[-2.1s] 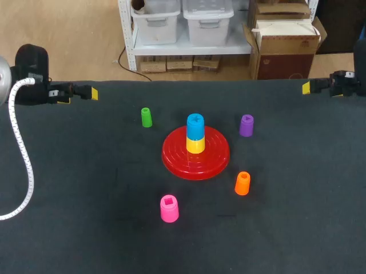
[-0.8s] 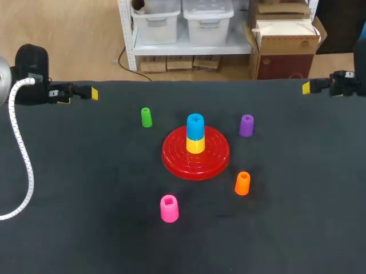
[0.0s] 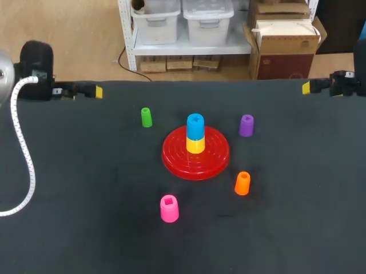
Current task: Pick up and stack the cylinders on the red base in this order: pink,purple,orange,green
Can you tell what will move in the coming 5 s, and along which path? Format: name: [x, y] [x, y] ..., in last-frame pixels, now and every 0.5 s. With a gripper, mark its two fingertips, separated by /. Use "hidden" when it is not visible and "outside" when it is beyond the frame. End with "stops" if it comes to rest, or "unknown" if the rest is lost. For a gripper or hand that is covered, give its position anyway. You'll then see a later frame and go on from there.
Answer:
robot's left gripper: [74, 96]/[100, 95] [75, 97]/[94, 111] [77, 109]/[79, 135] [96, 96]/[91, 127] [107, 95]/[100, 124] [99, 95]/[93, 124] stops
robot's right gripper: [305, 91]/[330, 93] [305, 91]/[330, 93] [305, 91]/[330, 93] [305, 91]/[330, 93] [305, 91]/[330, 93] [305, 91]/[330, 93] [305, 91]/[330, 93] [300, 94]/[325, 94] [224, 135]/[248, 122] [178, 171]/[201, 150] [166, 195]/[191, 171]

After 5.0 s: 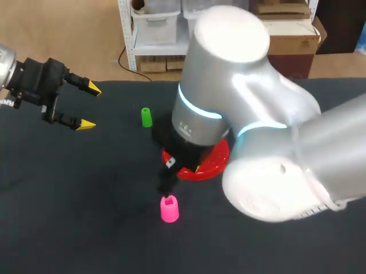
pink cylinder: [169, 209] [169, 209] [169, 209] [169, 209] [172, 190] [197, 122] [198, 108] [197, 107] [191, 107] [190, 110] [193, 114]
robot's right gripper: [166, 195]/[191, 171] [164, 208]/[188, 182] [156, 215]/[181, 188] [159, 215]/[178, 194] [165, 192]/[176, 182] [194, 116]/[205, 108] [190, 102]/[201, 94] [191, 106]/[202, 97] [185, 104]/[195, 95] [185, 108]/[196, 100] [189, 113]/[200, 106]

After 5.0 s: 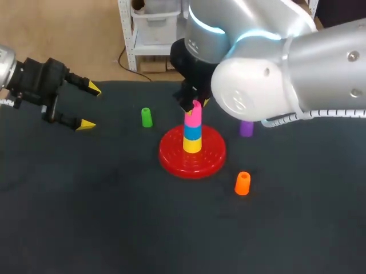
purple cylinder: [246, 126] [246, 126] [246, 126] [246, 126] [246, 126] [246, 126] [247, 119] [248, 104] [249, 89] [227, 72] [205, 70]
robot's right gripper: [189, 113]/[200, 106] [194, 100]/[215, 88] [226, 97]/[251, 81] [250, 101]/[278, 91] [249, 108]/[277, 100] [240, 124]/[269, 116] [239, 123]/[266, 115] [242, 124]/[260, 118] [245, 108]/[255, 105] [223, 61]/[231, 53] [203, 67]/[210, 58]

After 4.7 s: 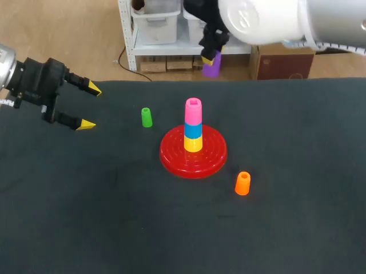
purple cylinder: [212, 64] [200, 74] [202, 77] [206, 78] [210, 76] [208, 79] [200, 88] [192, 94] [191, 97] [192, 101] [194, 101]
robot's right gripper: [209, 62]/[216, 54] [197, 71]/[204, 63] [198, 73]/[206, 66] [204, 75]/[211, 68] [208, 72]/[215, 65] [208, 73]/[215, 66] [191, 85]/[197, 77] [190, 90]/[195, 83] [184, 94]/[191, 87] [188, 98]/[195, 90] [190, 104]/[198, 96]

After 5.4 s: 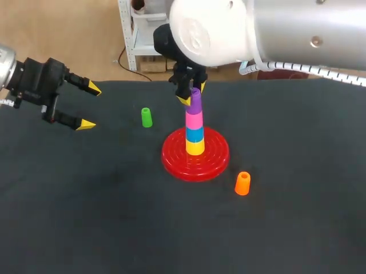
robot's right gripper: [187, 102]/[197, 92] [187, 112]/[216, 89] [206, 180]/[242, 163] [225, 180]/[258, 167] [231, 178]/[259, 166] [229, 186]/[252, 176] [235, 188]/[252, 180] [239, 187]/[255, 180] [247, 167]/[247, 167] [236, 167]/[244, 163] [229, 180]/[259, 166]

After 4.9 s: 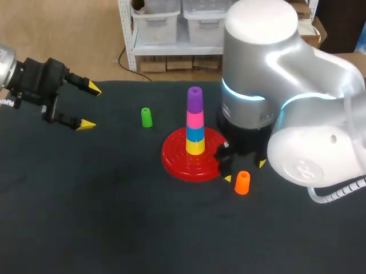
orange cylinder: [242, 183] [244, 170] [245, 158] [246, 145] [218, 107] [190, 68] [194, 77] [194, 84] stops
robot's right gripper: [231, 177]/[256, 166] [229, 184]/[261, 170] [240, 181]/[250, 177] [244, 145]/[253, 139] [228, 54]/[234, 46] [192, 60]/[195, 54] [193, 71]/[196, 65] [194, 76]/[197, 70] [199, 76]/[199, 76] [200, 68]/[200, 68] [169, 59]/[174, 44]

